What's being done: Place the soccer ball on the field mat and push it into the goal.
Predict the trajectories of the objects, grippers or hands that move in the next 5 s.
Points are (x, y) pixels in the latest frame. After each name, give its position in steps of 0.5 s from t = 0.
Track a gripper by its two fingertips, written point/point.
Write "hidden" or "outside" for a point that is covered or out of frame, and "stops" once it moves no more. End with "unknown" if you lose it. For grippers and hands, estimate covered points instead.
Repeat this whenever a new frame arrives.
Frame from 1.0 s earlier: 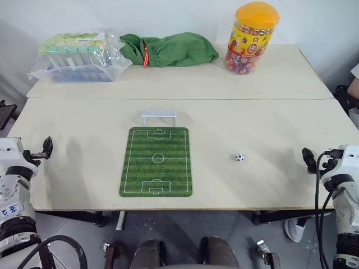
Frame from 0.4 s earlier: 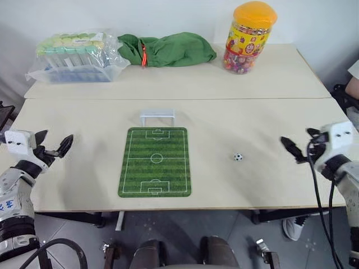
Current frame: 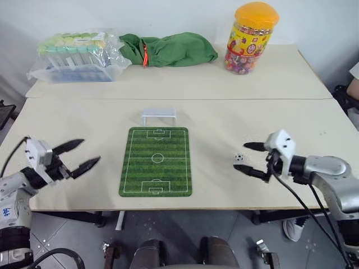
small black-and-white soccer ball: (240, 157) (240, 157) (238, 161) (182, 177) (153, 186) (154, 186) (154, 186) (154, 186) (152, 176) (147, 130) (145, 116)
left gripper: (85, 140)/(100, 157) (94, 154)/(104, 177) (98, 161)/(105, 187) (104, 165)/(111, 190) (107, 171)/(113, 198) (106, 170)/(112, 197) (107, 167)/(113, 193) (107, 169)/(113, 196) (108, 168)/(114, 195) (105, 153)/(114, 177) (82, 138)/(97, 155)
right gripper: (243, 145)/(233, 166) (234, 150)/(228, 168) (232, 157)/(231, 165) (174, 174)/(175, 184) (146, 182)/(148, 192) (147, 183)/(149, 193) (146, 182)/(150, 196) (145, 190)/(146, 198) (148, 179)/(148, 182) (176, 111)/(175, 115) (222, 130)/(217, 144)

